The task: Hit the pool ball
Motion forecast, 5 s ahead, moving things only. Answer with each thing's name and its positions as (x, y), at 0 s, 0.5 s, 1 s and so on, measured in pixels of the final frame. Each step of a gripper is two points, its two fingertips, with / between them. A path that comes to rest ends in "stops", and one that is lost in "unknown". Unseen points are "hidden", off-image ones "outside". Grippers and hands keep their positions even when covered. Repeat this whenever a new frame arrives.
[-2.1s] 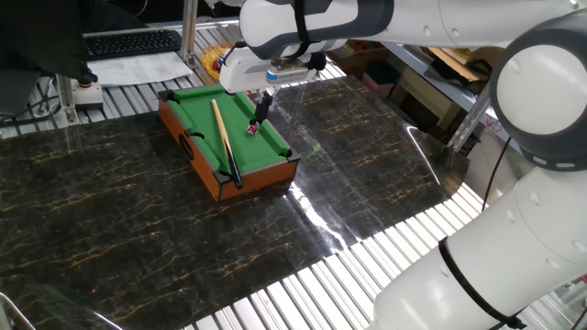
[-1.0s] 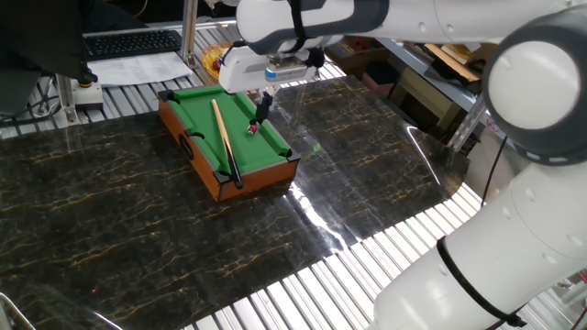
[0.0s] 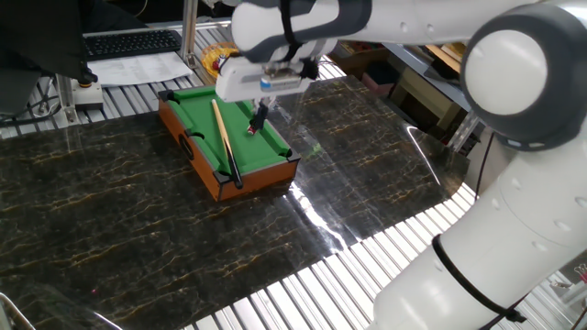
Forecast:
gripper: (257, 128)/(257, 128) (253, 140)/(253, 140) (252, 143)/(252, 143) (253, 145)/(253, 145) (253, 147)/(253, 147) (254, 148)/(254, 148) (252, 148)/(252, 148) (252, 148)/(252, 148) (242, 152)/(242, 152) (235, 165)/(235, 165) (235, 165)/(235, 165)

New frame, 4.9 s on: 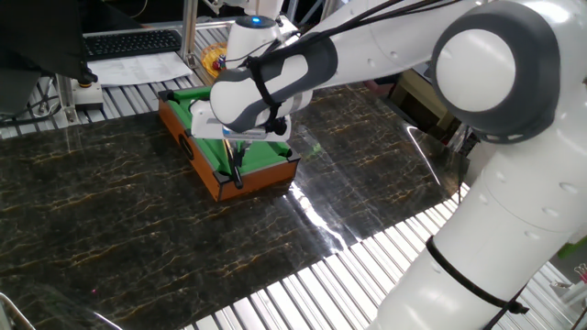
gripper: (236, 165)/(236, 165) (235, 166)/(235, 166) (235, 166)/(235, 166) (235, 167)/(235, 167) (236, 169)/(236, 169) (235, 172)/(235, 172) (235, 172)/(235, 172) (235, 172)/(235, 172) (235, 172)/(235, 172) (252, 174)/(217, 176) (252, 176)/(217, 178)

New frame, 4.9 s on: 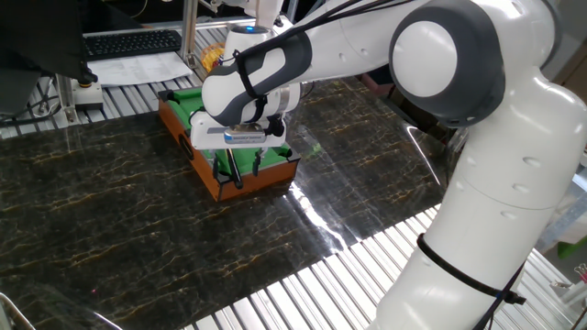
wooden cue stick with black handle: (227, 144) (227, 144) (227, 144) (227, 144) (228, 144) (228, 144) (228, 144) (228, 144) (227, 136) (225, 127) (225, 130)
gripper: (252, 176)/(217, 178) (252, 176)/(217, 179) (252, 177)/(218, 180) (252, 177)/(218, 180) (252, 177)/(217, 181) (252, 177)/(217, 181) (252, 177)/(217, 181) (252, 177)/(217, 181) (237, 176)/(232, 176) (235, 159)/(229, 160) (229, 161)/(223, 161)

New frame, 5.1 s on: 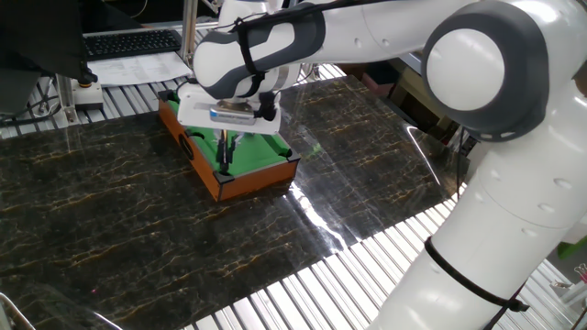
wooden cue stick with black handle: (225, 131) (222, 138) (224, 152) (219, 155) (215, 150) (212, 148) (208, 148) (205, 148) (201, 144) stops
gripper: (227, 162)/(222, 162) (218, 169)/(213, 169) (213, 185)/(207, 183) (206, 188)/(200, 187) (198, 188)/(192, 187) (186, 182)/(180, 180) (182, 182)/(176, 180) (175, 172)/(170, 170) stops

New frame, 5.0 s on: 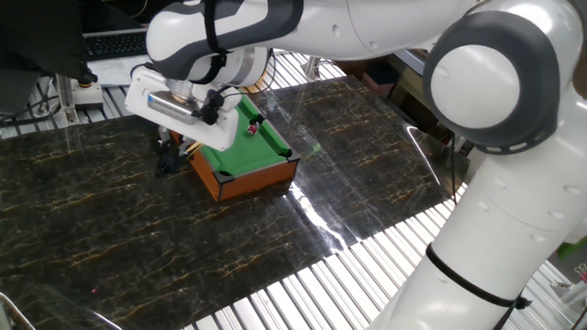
wooden cue stick with black handle: (199, 145) (194, 148) (193, 151) (193, 155) (198, 156) (205, 157) (211, 158) (217, 159) (222, 161) stops
gripper: (170, 172)/(164, 169) (164, 173)/(159, 171) (162, 176)/(157, 173) (163, 180)/(158, 178) (175, 184)/(169, 182) (180, 185)/(174, 183) (189, 187)/(183, 185) (197, 190)/(191, 188) (201, 192)/(196, 190) stops

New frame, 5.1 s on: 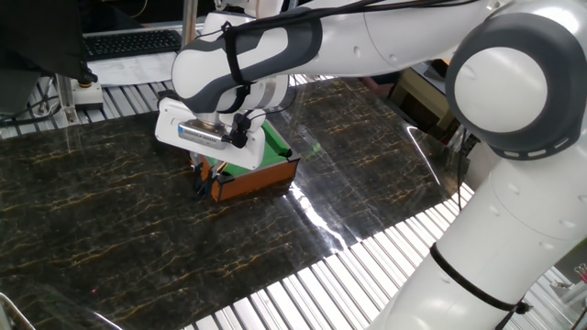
gripper: (205, 193)/(200, 192) (206, 193)/(201, 192) (209, 193)/(204, 191) (209, 193)/(204, 191) (209, 188)/(204, 187) (213, 181)/(208, 179) (205, 182)/(200, 180) (208, 190)/(203, 188) (217, 198)/(211, 197) stops

